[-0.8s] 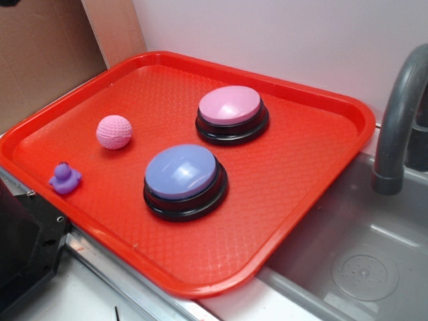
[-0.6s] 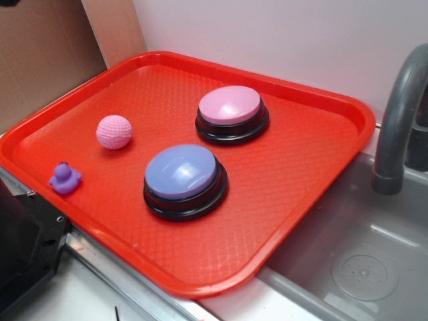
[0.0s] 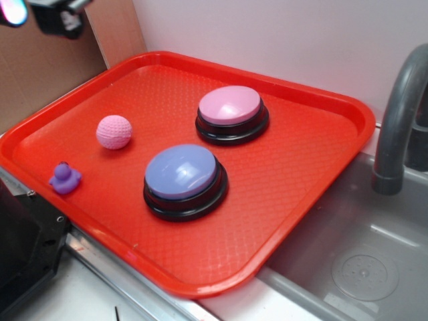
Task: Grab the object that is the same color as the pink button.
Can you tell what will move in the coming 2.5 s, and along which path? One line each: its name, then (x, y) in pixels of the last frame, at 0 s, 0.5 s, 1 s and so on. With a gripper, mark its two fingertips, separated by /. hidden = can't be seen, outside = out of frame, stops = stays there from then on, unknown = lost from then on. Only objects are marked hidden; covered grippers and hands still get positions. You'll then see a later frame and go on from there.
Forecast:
pink golf ball: (114, 132) (114, 132) (114, 132) (119, 136) (111, 134) (69, 84)
robot's right gripper: (31, 30)/(77, 39) (82, 72)/(133, 71) (75, 113)/(122, 114) (97, 134)/(139, 138) (104, 137)/(129, 140) (66, 85)/(85, 88)

